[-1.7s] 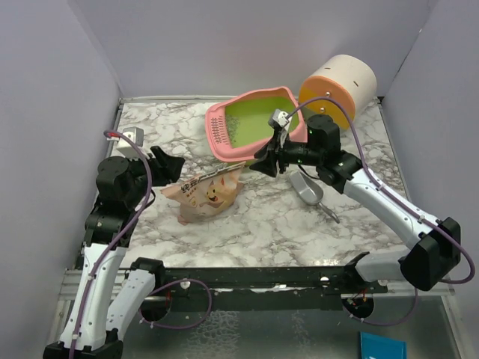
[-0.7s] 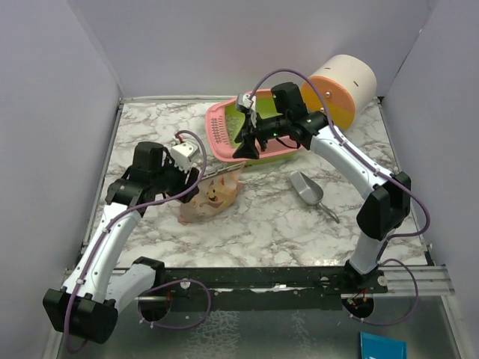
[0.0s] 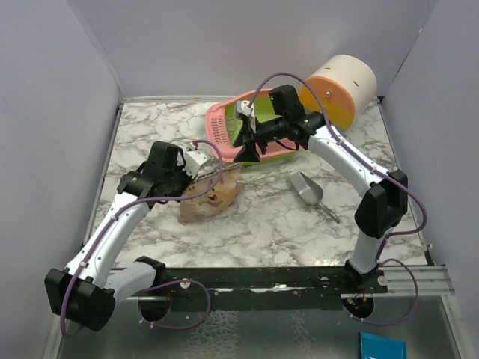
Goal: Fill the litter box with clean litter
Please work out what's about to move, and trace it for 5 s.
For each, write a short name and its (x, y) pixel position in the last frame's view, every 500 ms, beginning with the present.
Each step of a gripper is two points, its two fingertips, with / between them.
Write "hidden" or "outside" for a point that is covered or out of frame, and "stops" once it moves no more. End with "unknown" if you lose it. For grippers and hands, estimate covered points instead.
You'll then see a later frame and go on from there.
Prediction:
tan printed litter bag: (207, 194) (209, 189) (212, 185) (212, 185) (213, 186) (212, 185) stops
long metal bag clip: (218, 173) (219, 169) (220, 165) (221, 165) (228, 163) (253, 158) (344, 154) (338, 180) stops
robot's left gripper: (183, 188)/(184, 188) (190, 172)/(190, 173) (193, 168)/(194, 168) (194, 170)/(195, 170) (195, 172)/(195, 172) (182, 143)/(201, 152) (175, 138)/(198, 137) (160, 168)/(175, 157) (165, 161)/(179, 152) (165, 161)/(179, 151) (167, 165)/(179, 154)
robot's right gripper: (233, 161)/(233, 147) (232, 169)/(232, 155) (233, 174)/(233, 163) (230, 168)/(232, 158) (230, 165)/(230, 164) (249, 151)/(250, 149) (346, 156)/(348, 156) (342, 178)/(344, 179) (336, 176)/(344, 181) (338, 157)/(354, 165) (331, 150)/(339, 152)

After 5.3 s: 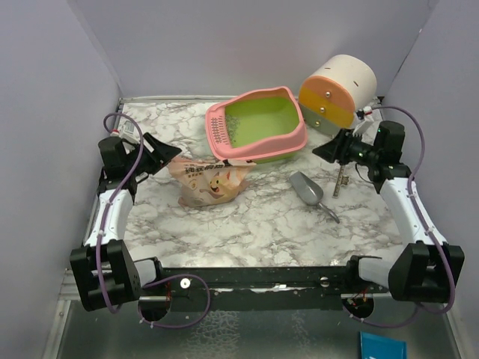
robot's left gripper: (171, 157)/(180, 149) (185, 153)/(190, 149) (181, 154)/(189, 152) (187, 158)/(187, 158) (189, 153)/(190, 153) (189, 157)/(190, 158) (189, 158)/(190, 158) (190, 158)/(190, 159) (190, 155)/(190, 156) (188, 150)/(189, 151) (184, 144)/(184, 145)
robot's right gripper: (314, 150)/(320, 150) (280, 158)/(285, 156) (281, 158)/(285, 155) (281, 158)/(284, 156) (276, 160)/(280, 157) (262, 161)/(264, 158) (247, 164)/(249, 159) (242, 149)/(244, 143) (238, 160)/(238, 153) (242, 161)/(242, 160) (244, 164)/(244, 163)

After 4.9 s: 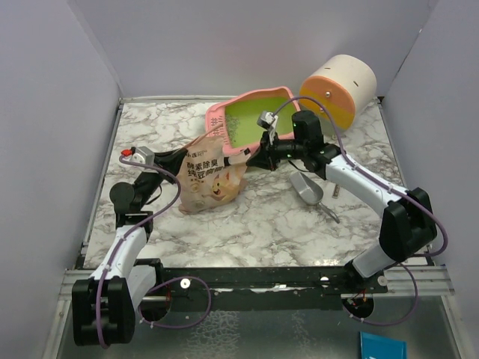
robot's left gripper: (184, 146)/(185, 147) (185, 145)/(186, 145) (186, 145)/(186, 145) (187, 144)/(187, 145) (187, 145)/(188, 145) (189, 143)/(190, 143) (176, 123)/(187, 131) (200, 119)/(210, 133) (207, 151)/(212, 156) (194, 163)/(195, 164) (198, 159)/(198, 160)
robot's right gripper: (246, 163)/(246, 162) (232, 157)/(235, 146) (231, 166)/(231, 157) (230, 168)/(231, 158) (225, 160)/(225, 149) (229, 168)/(229, 167) (237, 159)/(238, 158) (240, 161)/(240, 160) (239, 162)/(239, 161) (232, 174)/(234, 170) (230, 157)/(234, 147)

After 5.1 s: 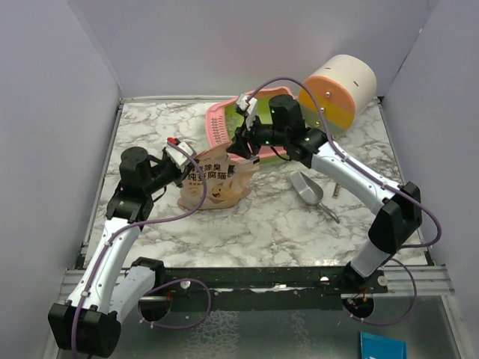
robot's left gripper: (198, 158)/(199, 159) (199, 154)/(200, 155) (200, 152)/(201, 153) (201, 151)/(201, 152) (202, 152)/(203, 152) (203, 160)/(203, 161) (201, 158)/(202, 159) (193, 152)/(194, 152) (178, 134)/(188, 142) (206, 140)/(209, 141) (207, 135)/(213, 139)
robot's right gripper: (228, 149)/(233, 140) (234, 156)/(238, 148) (234, 165)/(237, 158) (239, 169)/(242, 162) (241, 167)/(242, 166) (241, 153)/(242, 152) (224, 155)/(225, 154) (226, 150)/(229, 149) (246, 142)/(259, 138) (324, 176)/(337, 180) (317, 190)/(323, 192)

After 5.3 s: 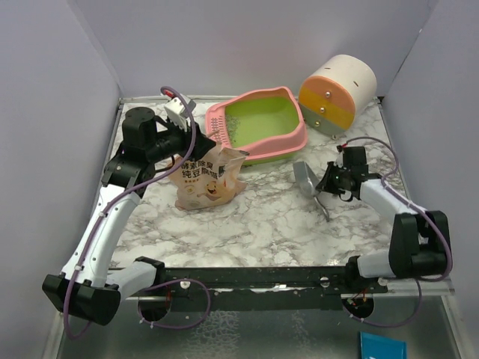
metal scoop: (309, 186) (274, 168) (262, 158) (260, 155) (256, 157) (252, 163) (221, 136) (222, 132) (226, 131) (231, 132) (234, 131)
robot's left gripper: (207, 136)/(215, 142) (217, 129)/(226, 138) (218, 141)/(226, 150) (225, 141)/(232, 147) (234, 144)/(234, 145) (229, 153)/(229, 154) (191, 141)/(192, 141) (196, 138)/(196, 138) (201, 137)/(201, 137) (207, 138)/(207, 138) (210, 137)/(210, 137)
robot's right gripper: (317, 187)/(319, 187) (272, 150)/(273, 149) (273, 150)/(275, 148) (270, 147)/(272, 145) (264, 149)/(265, 147) (255, 147)/(269, 136) (283, 88)/(295, 85) (273, 119)/(273, 117) (272, 119)/(272, 116) (270, 119)/(270, 117) (263, 124)/(263, 122)

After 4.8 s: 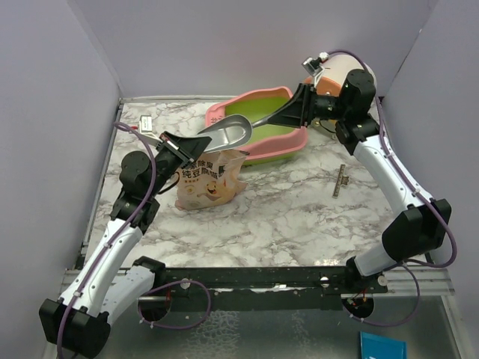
tan printed litter bag: (208, 176) (208, 176) (208, 176) (208, 176) (208, 176) (209, 180) (210, 183) stops
metal scoop: (234, 131) (235, 130) (237, 125) (251, 130) (245, 143) (244, 149) (250, 157) (244, 162) (238, 168) (234, 167) (232, 166)
robot's left gripper: (209, 137)/(209, 137) (211, 136)/(211, 136) (188, 130)/(206, 133) (181, 149)/(199, 161) (189, 158)/(194, 161) (187, 164)/(187, 165) (188, 170)/(189, 171) (196, 179)/(197, 180) (201, 177)/(202, 177) (195, 169)/(206, 179) (198, 172)/(198, 173)
robot's right gripper: (267, 121)/(267, 119) (261, 124)/(261, 123) (262, 120)/(263, 118) (269, 125)/(272, 123) (260, 135)/(264, 132) (255, 141)/(259, 138) (264, 150)/(268, 147) (250, 158)/(254, 155) (240, 163)/(244, 160) (237, 157)/(241, 153) (234, 160)/(238, 157)

